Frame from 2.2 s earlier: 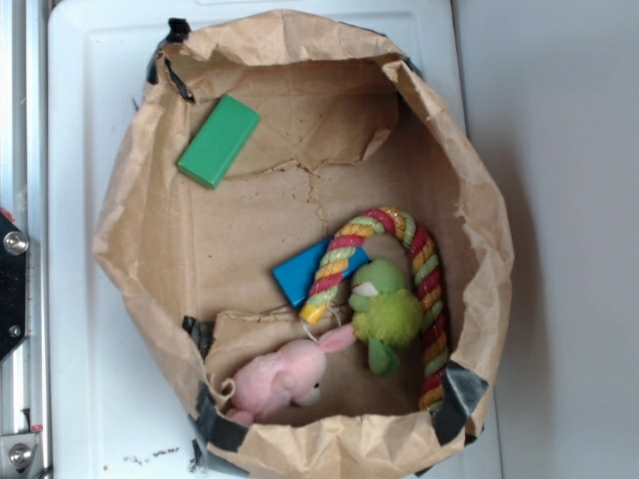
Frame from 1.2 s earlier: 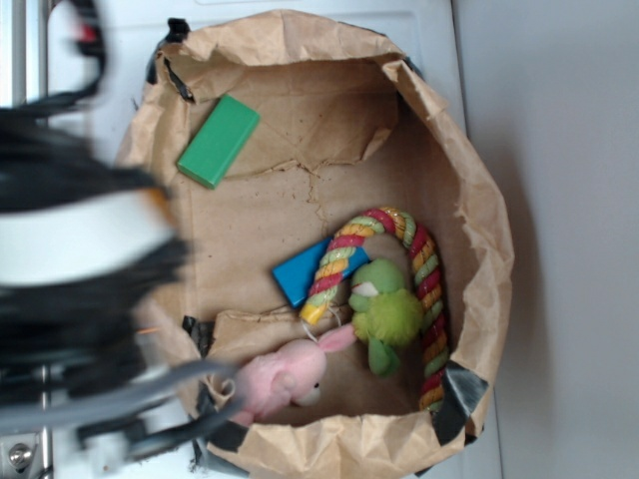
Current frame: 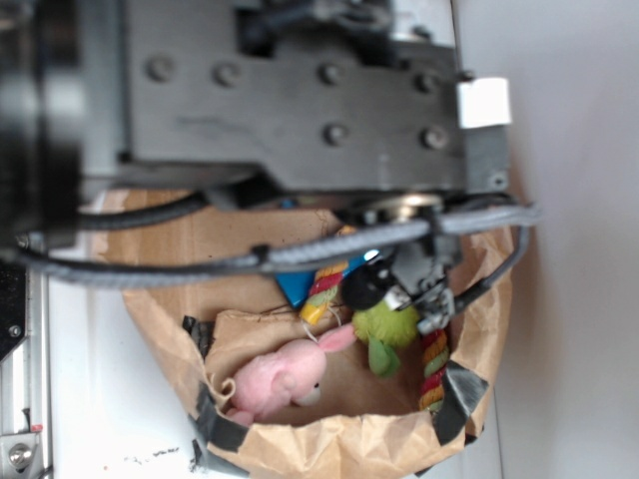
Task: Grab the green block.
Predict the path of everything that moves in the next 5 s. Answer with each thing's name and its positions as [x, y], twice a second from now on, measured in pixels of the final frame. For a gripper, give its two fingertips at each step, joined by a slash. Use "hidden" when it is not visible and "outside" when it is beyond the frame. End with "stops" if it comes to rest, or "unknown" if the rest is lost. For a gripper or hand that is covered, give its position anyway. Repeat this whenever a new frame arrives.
robot gripper: [367, 254]/[315, 175] [269, 244]/[215, 164] [258, 239]/[203, 162] [267, 237]/[212, 163] [288, 226]/[233, 158] [300, 202]/[245, 141] [272, 193]/[218, 134] [262, 193]/[208, 135] [267, 190]/[213, 133] [239, 197]/[185, 138] [222, 198]/[168, 138]

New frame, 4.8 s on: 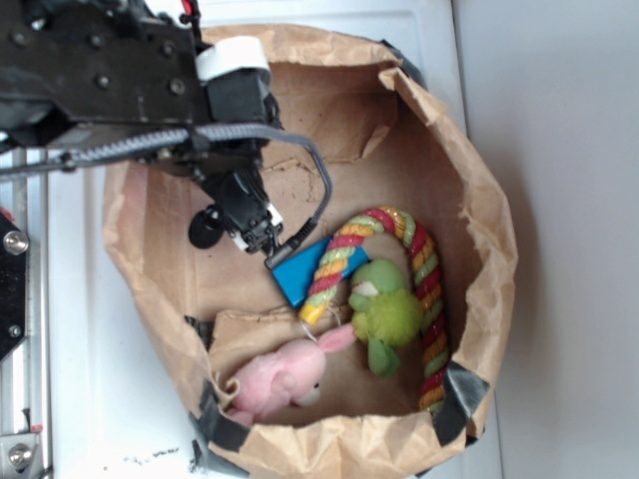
robot gripper: [216, 204]/[162, 143] [231, 190]/[177, 132] [246, 176]/[192, 121] [259, 164]/[204, 112] [263, 161]/[208, 111] [267, 158]/[212, 109] [264, 159]/[210, 111] [260, 161]/[206, 114] [256, 164]/[203, 117] [254, 167]/[201, 121] [253, 171]/[199, 127]

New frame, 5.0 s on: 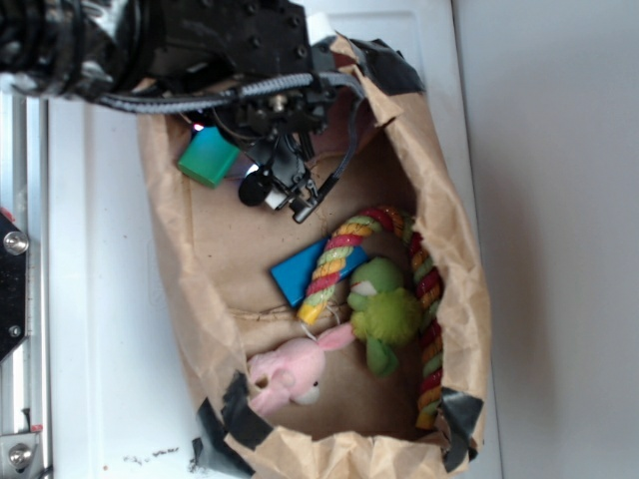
green block: [219, 142] [219, 142] [219, 142] [219, 142] [224, 148] [226, 150] [228, 153] [217, 156] [197, 156] [207, 175] [234, 181]
robot gripper: [253, 171]/[199, 127] [254, 172]/[202, 128] [259, 172]/[206, 127] [259, 168]/[206, 126] [259, 168]/[207, 126] [254, 165]/[212, 127] [250, 162]/[218, 129] [236, 167]/[206, 134] [213, 172]/[188, 135] [217, 200]/[199, 152] [240, 210]/[228, 155]

